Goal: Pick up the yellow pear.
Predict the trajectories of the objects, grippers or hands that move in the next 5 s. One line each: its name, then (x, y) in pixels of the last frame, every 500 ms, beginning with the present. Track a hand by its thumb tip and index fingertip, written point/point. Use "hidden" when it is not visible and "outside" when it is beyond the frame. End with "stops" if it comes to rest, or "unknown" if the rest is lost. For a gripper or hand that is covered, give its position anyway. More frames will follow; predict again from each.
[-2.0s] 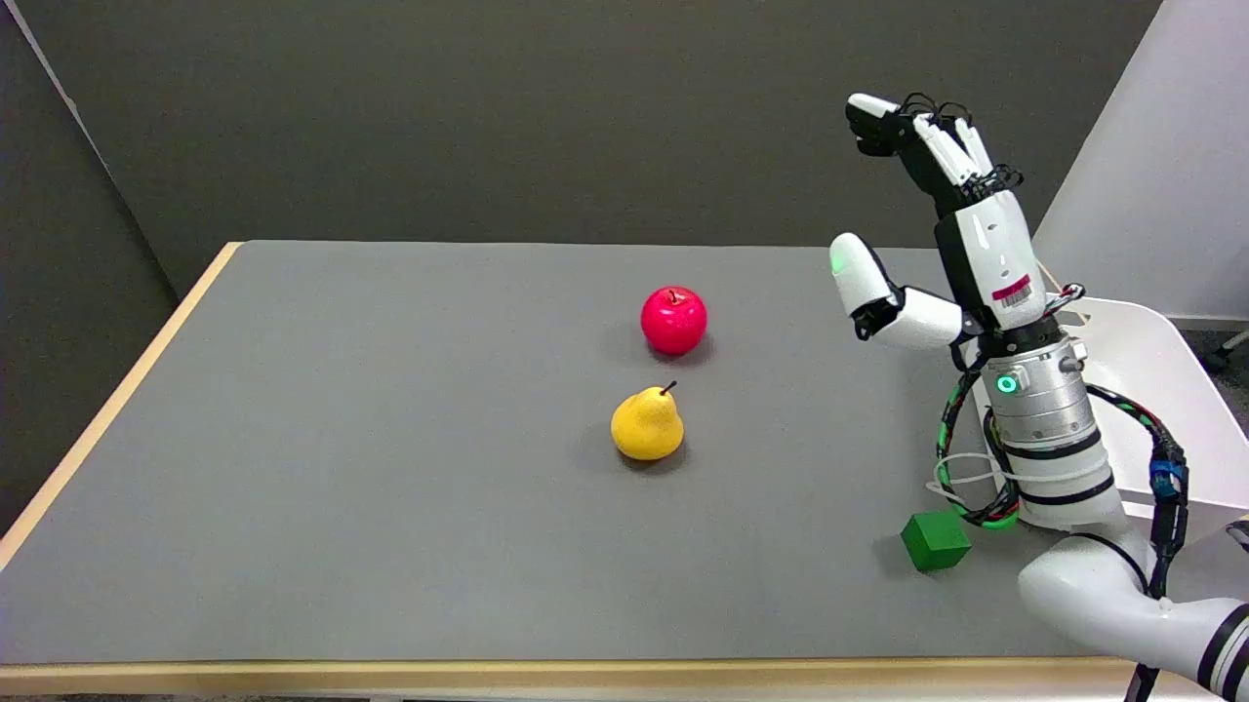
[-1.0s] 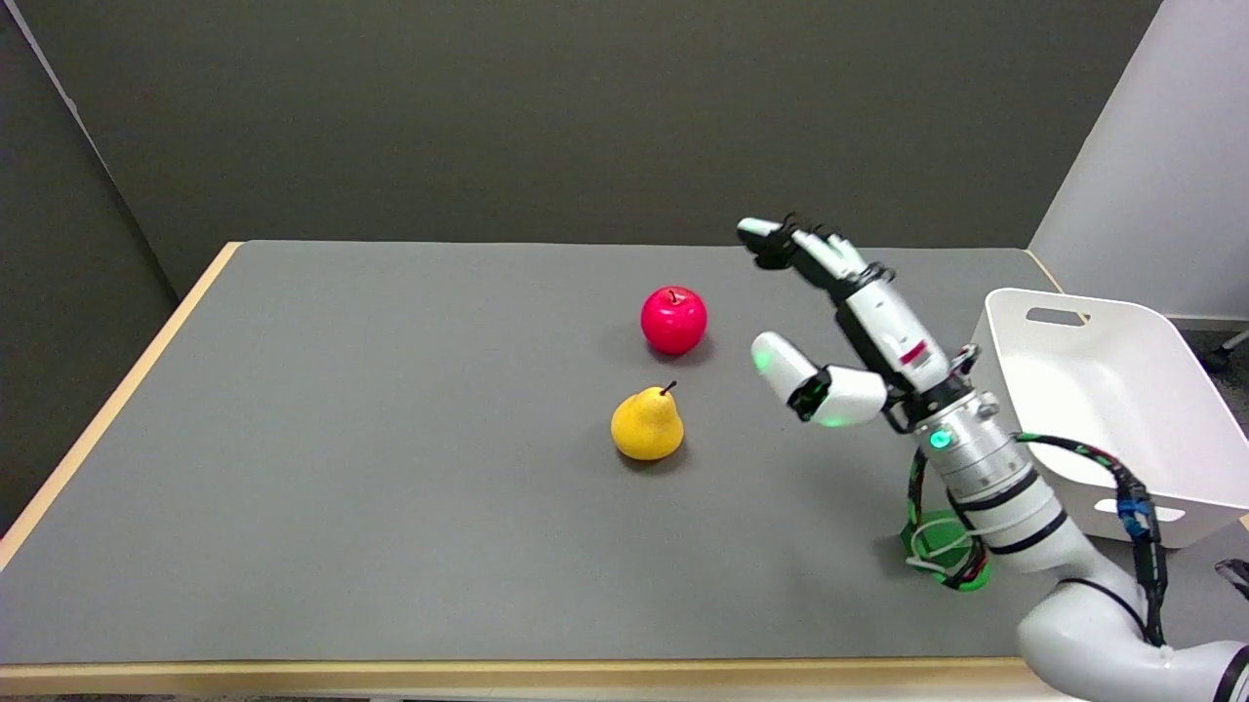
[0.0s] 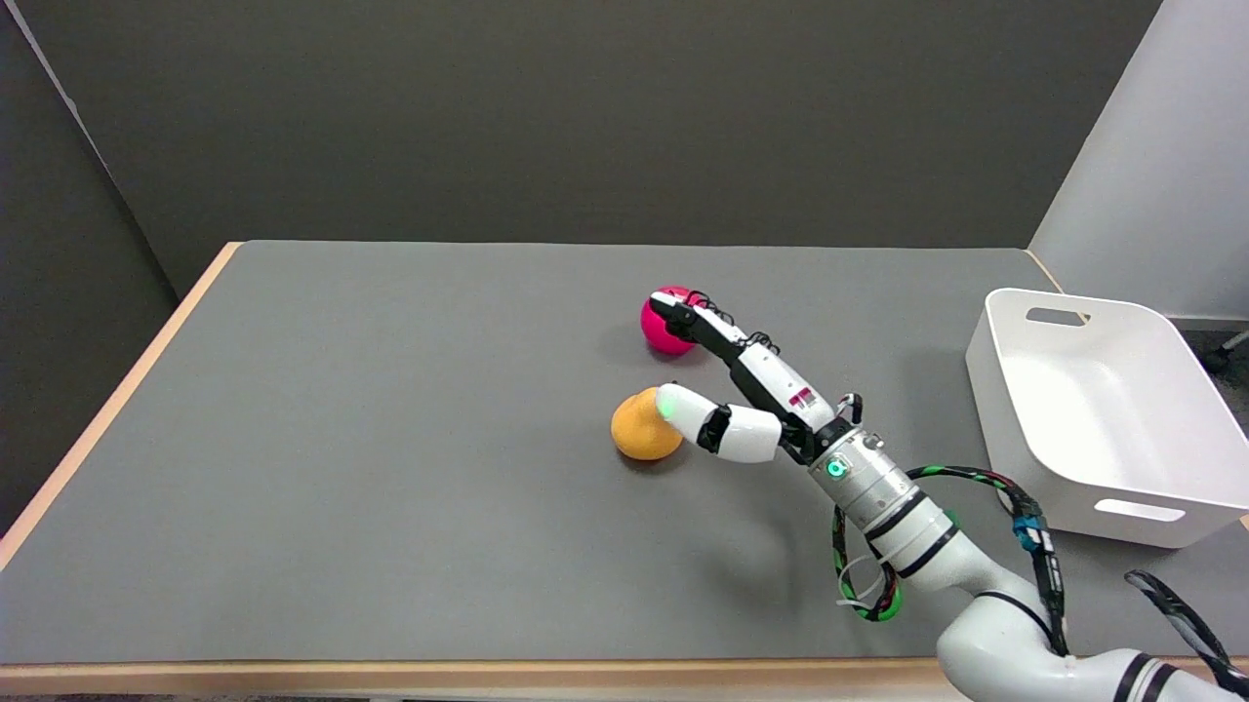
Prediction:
white five-fingered robot hand: (663, 394)/(654, 298) (675, 379)/(670, 298) (716, 331)/(703, 283) (705, 338)/(704, 283) (685, 348)/(690, 288) (673, 355)/(675, 298) (662, 367)/(664, 312) (654, 378)/(654, 322) (644, 390)/(642, 331) (628, 404)/(626, 343) (614, 410)/(612, 351)

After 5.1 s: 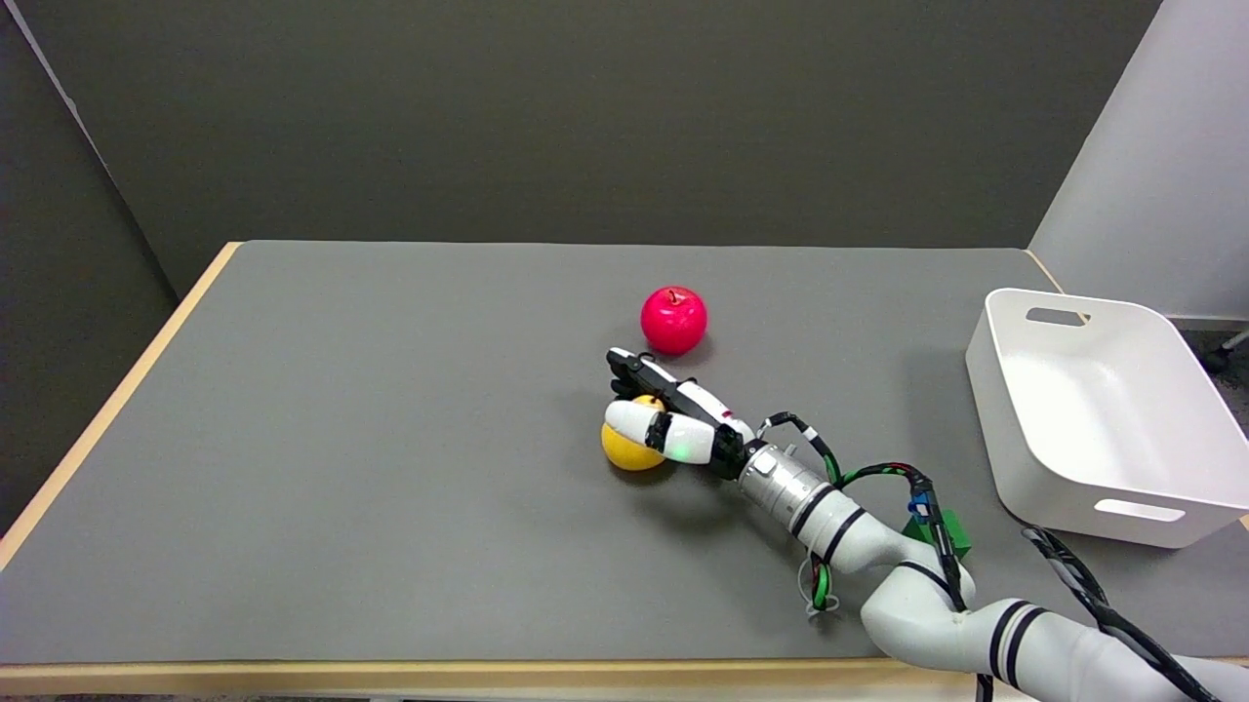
yellow pear: (636, 433) (633, 436) (632, 437) (632, 437) (632, 437) (632, 437) (636, 441) (640, 447) (644, 452) (655, 409) (666, 367)
white five-fingered robot hand: (611, 411)/(609, 353) (605, 426)/(598, 361) (606, 425)/(595, 361) (608, 421)/(598, 354) (610, 419)/(599, 351) (612, 419)/(601, 351) (607, 425)/(602, 369) (600, 433)/(604, 391) (593, 441)/(605, 413) (604, 402)/(618, 371) (615, 363)/(631, 328)

